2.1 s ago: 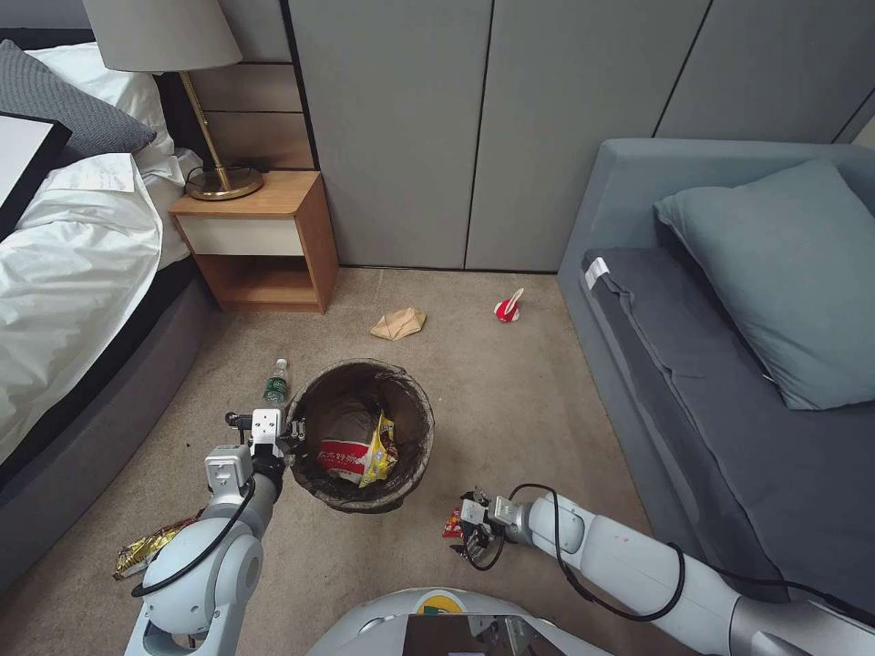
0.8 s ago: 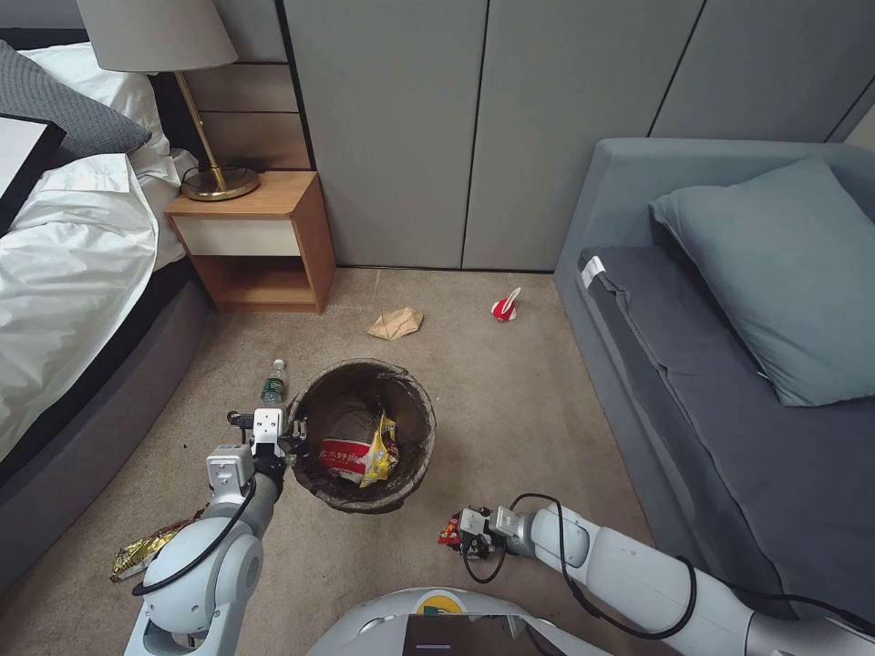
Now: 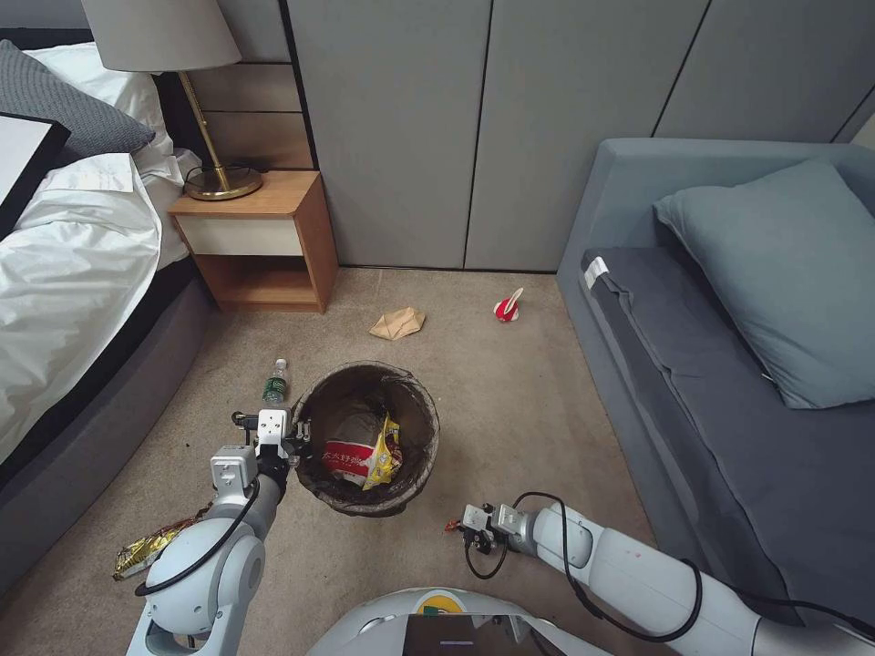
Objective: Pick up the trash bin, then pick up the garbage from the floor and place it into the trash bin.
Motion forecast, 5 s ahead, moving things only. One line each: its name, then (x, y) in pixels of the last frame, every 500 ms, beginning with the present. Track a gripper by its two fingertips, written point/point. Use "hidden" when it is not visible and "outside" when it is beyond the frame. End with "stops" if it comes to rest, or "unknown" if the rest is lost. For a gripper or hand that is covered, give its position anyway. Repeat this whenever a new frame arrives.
small red snack wrapper: (461, 528) (463, 508) (474, 456) (503, 390) (468, 340) (428, 374) (389, 407) (367, 414) (368, 428) (371, 437) (373, 441)
robot's right gripper: (458, 528)/(458, 529) (460, 507)/(460, 507) (470, 453)/(470, 453) (497, 389)/(497, 389) (463, 338)/(463, 338) (416, 361)/(416, 361) (386, 407)/(386, 407) (378, 405)/(364, 425) (395, 383)/(362, 433) (413, 350)/(371, 398) (538, 298)/(486, 318)

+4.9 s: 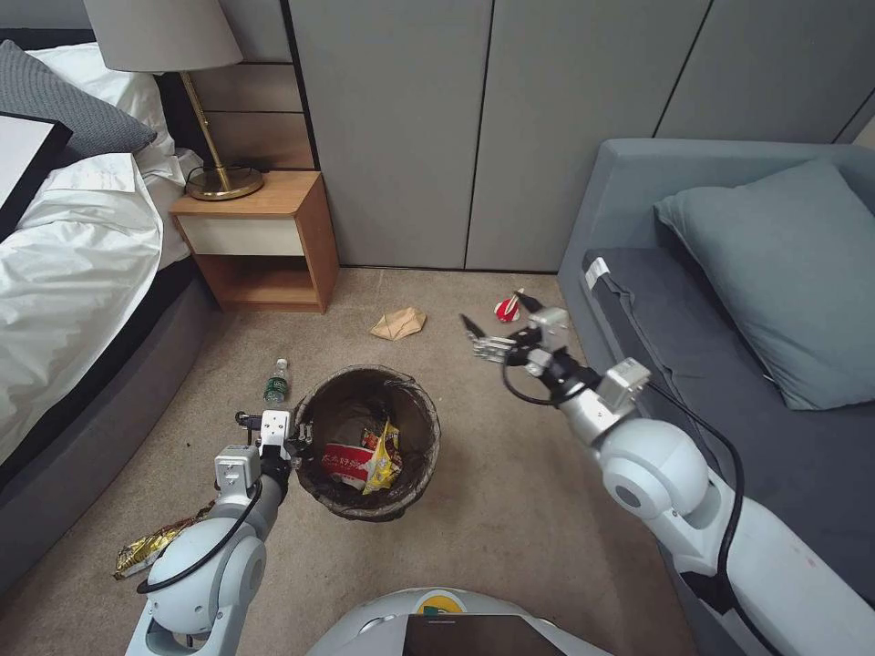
crushed red and white paper cup: (507, 308) (507, 308) (507, 308) (506, 308) (500, 308) (492, 306) (488, 306) (484, 305) (482, 310) (483, 321) (486, 337)
robot's right gripper: (521, 295)/(470, 316) (621, 369)/(559, 374) (641, 389)/(573, 389) (643, 384)/(574, 384) (642, 386)/(575, 386) (637, 385)/(570, 385) (633, 385)/(567, 385) stops

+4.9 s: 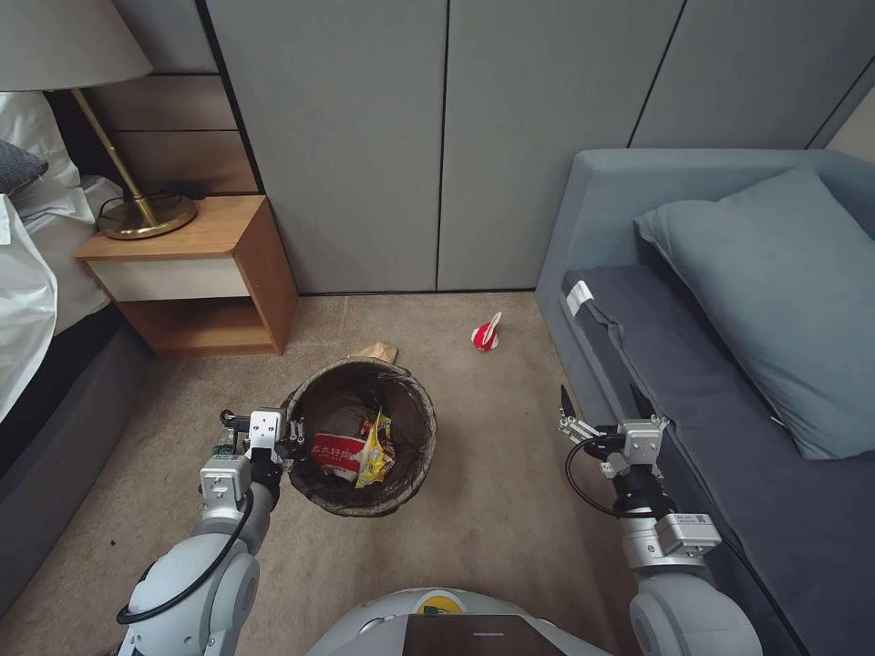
crushed red and white paper cup: (485, 333) (489, 351) (495, 373) (499, 397) (504, 415) stops
robot's right gripper: (630, 387)/(564, 388) (629, 387)/(563, 388) (628, 387)/(562, 388) (627, 387)/(562, 388) (627, 388)/(562, 389) (622, 387)/(558, 388) (590, 367)/(535, 369) (546, 381)/(500, 381) (531, 390)/(489, 387) (526, 399)/(485, 396) (528, 410)/(489, 406)

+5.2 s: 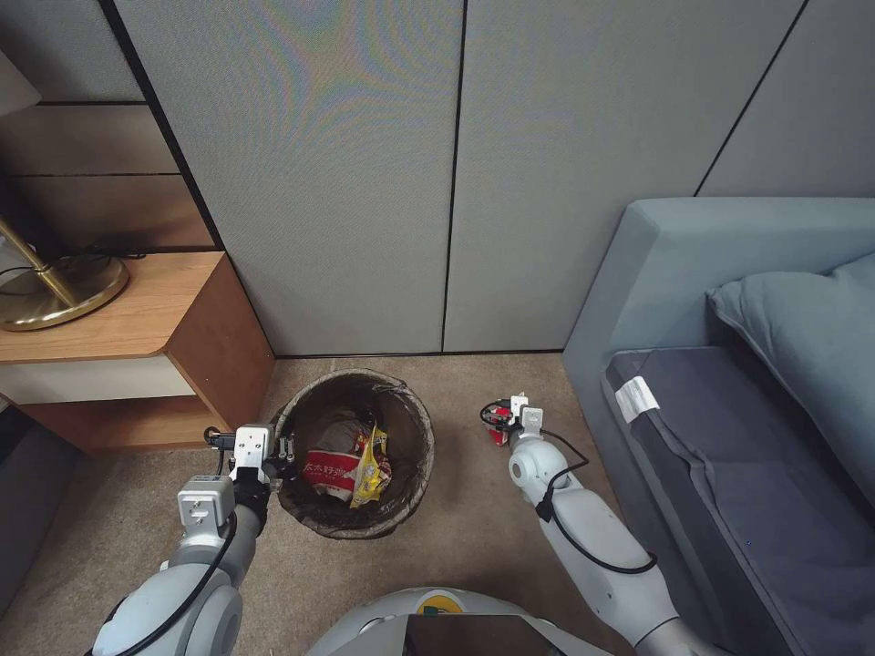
crushed red and white paper cup: (506, 421) (506, 421) (506, 421) (506, 421) (502, 416) (505, 389) (514, 332) (479, 302) (419, 327) (385, 368) (369, 405)
robot's right gripper: (527, 412)/(488, 409) (523, 421)/(485, 417) (525, 425)/(488, 420) (514, 423)/(491, 420) (502, 417)/(499, 416) (506, 396)/(506, 396) (526, 340)/(526, 340) (490, 305)/(490, 305) (422, 331)/(422, 331) (394, 375)/(394, 375) (378, 411)/(377, 411)

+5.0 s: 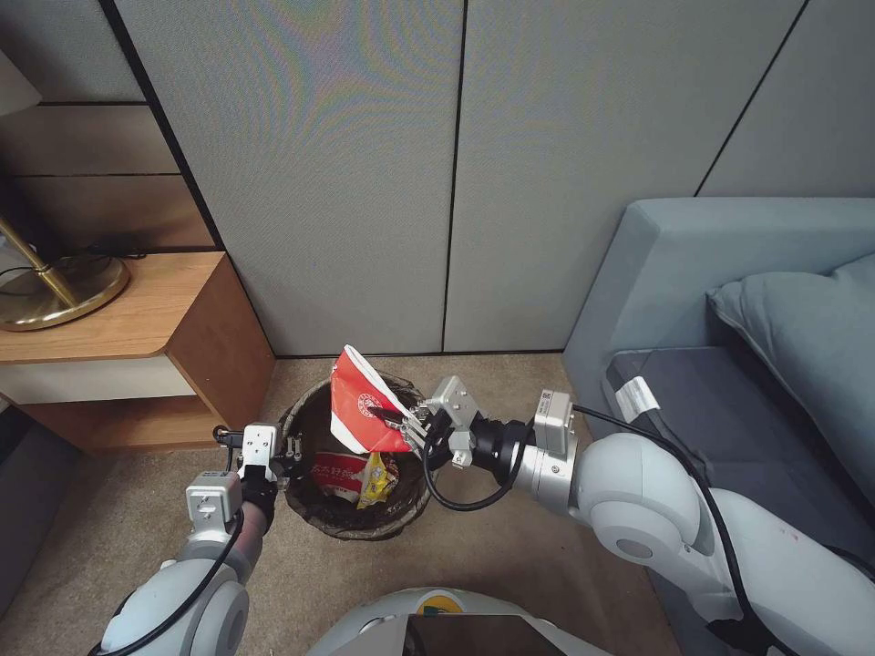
crushed red and white paper cup: (369, 405) (368, 431) (368, 458) (365, 454) (364, 452) (361, 458) (359, 461) stops
robot's right gripper: (378, 411)/(377, 411) (388, 409)/(370, 434) (417, 373)/(375, 421) (507, 298)/(451, 324) (621, 342)/(553, 350) (649, 378)/(576, 380) stops

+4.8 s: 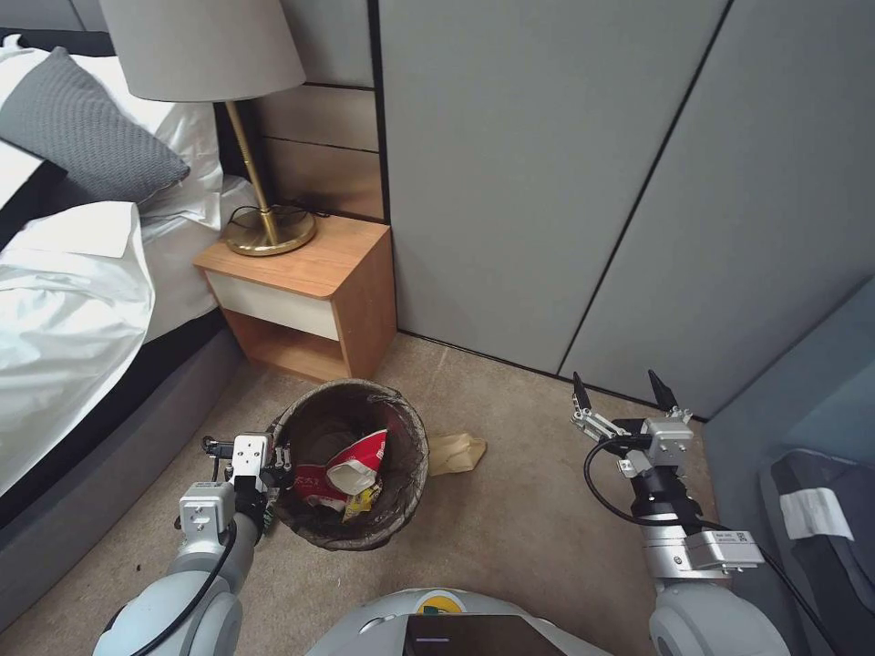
dark round trash bin: (349, 465) (349, 466) (349, 467) (349, 467) (343, 474) (337, 482) (335, 484) (335, 482) (336, 477) (336, 472) (336, 469)
crushed red and white paper cup: (355, 463) (355, 463) (355, 466) (355, 465) (350, 471) (344, 480) (342, 483) (343, 480) (343, 476) (343, 471) (343, 467)
robot's left gripper: (289, 426)/(291, 426) (289, 426)/(290, 426) (290, 428)/(291, 428) (289, 430)/(291, 430) (287, 435)/(288, 435) (277, 443)/(279, 443) (275, 445)/(276, 445) (275, 443)/(276, 443) (275, 438)/(276, 438) (276, 435)/(277, 435) (275, 431)/(277, 431)
robot's right gripper: (649, 375)/(578, 376) (648, 376)/(577, 378) (645, 375)/(575, 378) (648, 371)/(577, 375) (610, 367)/(553, 388) (560, 371)/(519, 399) (547, 411)/(513, 435) (534, 423)/(502, 448) (539, 422)/(509, 447) (527, 429)/(500, 455) (517, 438)/(492, 466)

